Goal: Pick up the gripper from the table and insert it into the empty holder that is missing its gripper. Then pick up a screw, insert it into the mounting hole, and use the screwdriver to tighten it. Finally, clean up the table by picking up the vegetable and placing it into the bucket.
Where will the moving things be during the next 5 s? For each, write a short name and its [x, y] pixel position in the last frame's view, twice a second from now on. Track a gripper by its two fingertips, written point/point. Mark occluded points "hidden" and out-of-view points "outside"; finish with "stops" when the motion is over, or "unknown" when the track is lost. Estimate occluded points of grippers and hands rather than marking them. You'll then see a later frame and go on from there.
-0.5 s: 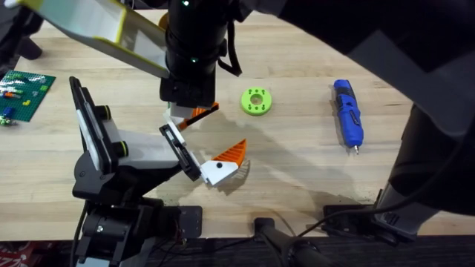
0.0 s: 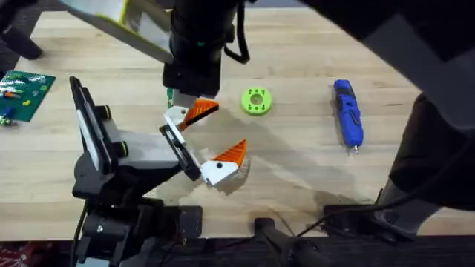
right gripper: [195, 90]/[196, 85] [194, 91]/[194, 86] [192, 92]/[193, 87] [191, 95]/[192, 90] [190, 99]/[190, 94] [189, 100]/[189, 96] [187, 104]/[188, 99] [187, 105]/[188, 100] [186, 108]/[187, 103] stops

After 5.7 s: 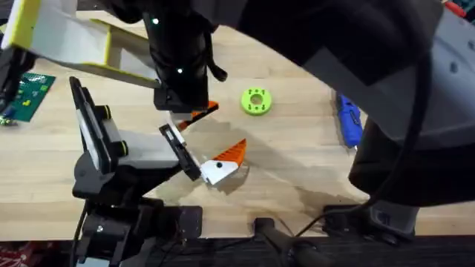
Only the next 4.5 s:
right gripper: [186, 111]/[187, 106] [185, 112]/[186, 107] [183, 113]/[184, 108] [183, 113]/[184, 108] [183, 113]/[184, 108] [182, 113]/[183, 108] [184, 118]/[185, 97] [187, 122]/[189, 79] [197, 108]/[204, 56] [226, 77]/[246, 31]

